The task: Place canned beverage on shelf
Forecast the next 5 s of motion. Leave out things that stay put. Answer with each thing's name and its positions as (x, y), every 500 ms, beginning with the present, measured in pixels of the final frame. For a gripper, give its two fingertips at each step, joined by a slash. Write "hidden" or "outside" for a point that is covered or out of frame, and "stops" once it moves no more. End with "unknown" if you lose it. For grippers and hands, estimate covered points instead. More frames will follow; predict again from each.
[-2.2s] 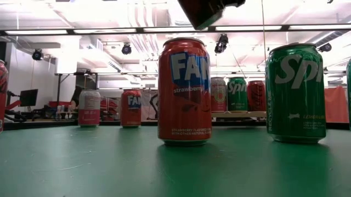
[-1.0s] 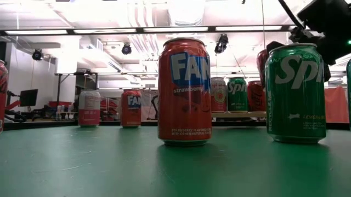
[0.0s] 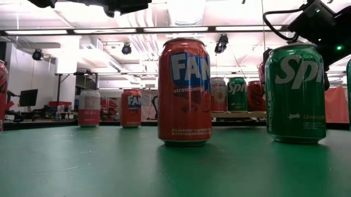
red Coca-Cola can: (274, 80) (273, 86) (273, 92) (273, 97) (272, 99) (271, 101) (271, 103) (270, 104) (270, 104) (265, 93) (259, 75)
robot's right gripper: (263, 82)/(278, 88) (264, 86)/(280, 90) (268, 90)/(285, 93) (265, 97)/(283, 99) (266, 97)/(285, 99) (264, 96)/(285, 98) (264, 97)/(284, 99) (260, 95)/(280, 98) (263, 102)/(282, 105) (265, 103)/(282, 107) (258, 84)/(273, 90)

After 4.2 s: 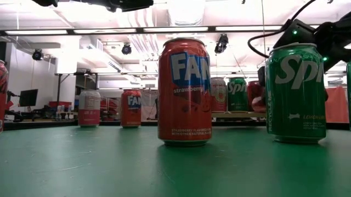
red Coca-Cola can: (269, 104) (263, 86) (256, 68) (250, 50) hidden hidden hidden (175, 1) (168, 5) (163, 20) (165, 14)
robot's left gripper: (148, 5)/(152, 4) (148, 5)/(152, 4) (150, 1)/outside outside outside outside outside outside outside (170, 6)/(170, 2) outside
robot's right gripper: (264, 105)/(284, 109) (263, 98)/(279, 102) (255, 73)/(270, 81) (248, 43)/(260, 53) outside outside outside outside outside/(180, 1) (176, 18)/(190, 23) (165, 23)/(177, 26)

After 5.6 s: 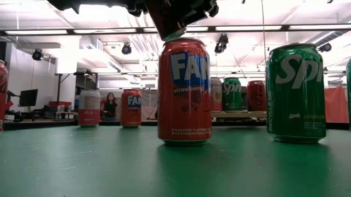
red Coca-Cola can: (166, 15) (171, 18) (190, 19) (232, 34) (262, 53) (271, 71) (272, 79) (272, 82) (273, 86) (273, 88) (273, 89)
robot's right gripper: (168, 25)/(177, 27) (173, 27)/(182, 29) (194, 30)/(203, 30) (234, 35)/(244, 35) (255, 64)/(269, 68) (259, 81)/(275, 83) (260, 92)/(277, 93) (262, 99)/(279, 100) (261, 101)/(280, 102) (261, 103)/(283, 104) (261, 105)/(283, 106)

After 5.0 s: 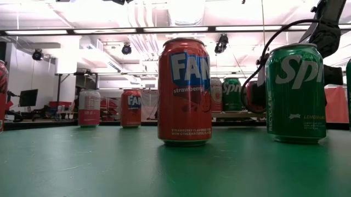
red Coca-Cola can: (273, 89) (271, 90) (268, 91) (267, 91) (267, 92) (267, 92) (266, 92) stops
robot's right gripper: (261, 105)/(283, 106) (260, 104)/(282, 105) (255, 104)/(277, 104) (254, 104)/(276, 104) (253, 102)/(274, 102) (253, 94)/(274, 94) (254, 71)/(274, 73) (233, 39)/(247, 47) (267, 65)/(269, 65) (268, 77)/(268, 77) (269, 79)/(269, 79)

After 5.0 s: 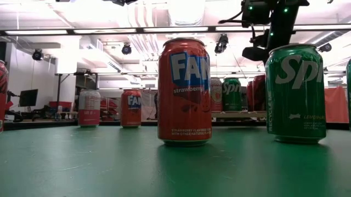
robot's left gripper: outside (153, 12)/(155, 9) (173, 57)/(177, 58) (172, 68)/(172, 68) (174, 82)/(174, 82) (180, 85)/(180, 85) (183, 81)/(183, 81) (185, 85)/(185, 85) (180, 78)/(180, 78) (177, 59)/(177, 59) (167, 41)/(167, 41)
robot's right gripper: (269, 79)/(269, 79) (266, 69)/(266, 69) (242, 49)/(242, 49) (240, 50)/(241, 50) (242, 52)/(242, 52) (241, 53)/(241, 53) (240, 55)/(240, 55) (240, 55)/(240, 55) (233, 55)/(234, 55) (221, 69)/(221, 69) (212, 78)/(212, 79)

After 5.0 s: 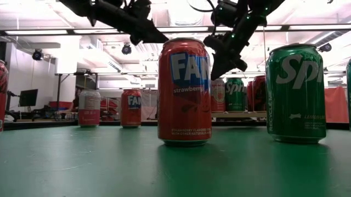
robot's left gripper: (167, 41)/(167, 41) (166, 45)/(166, 45) (168, 42)/(168, 42) (168, 40)/(168, 40) (168, 40)/(168, 40) (167, 40)/(167, 40) (167, 40)/(167, 40) (167, 40)/(167, 40) (167, 40)/(167, 40) (169, 30)/(169, 30) (168, 18)/(168, 18)
robot's right gripper: (212, 78)/(212, 79) (209, 77)/(209, 77) (220, 59)/(220, 59) (262, 65)/(262, 65) (268, 71)/(268, 72) (268, 76)/(268, 76) (268, 77)/(268, 77) (266, 78)/(266, 78) (261, 69)/(261, 69) (249, 42)/(249, 42) (248, 31)/(248, 31)

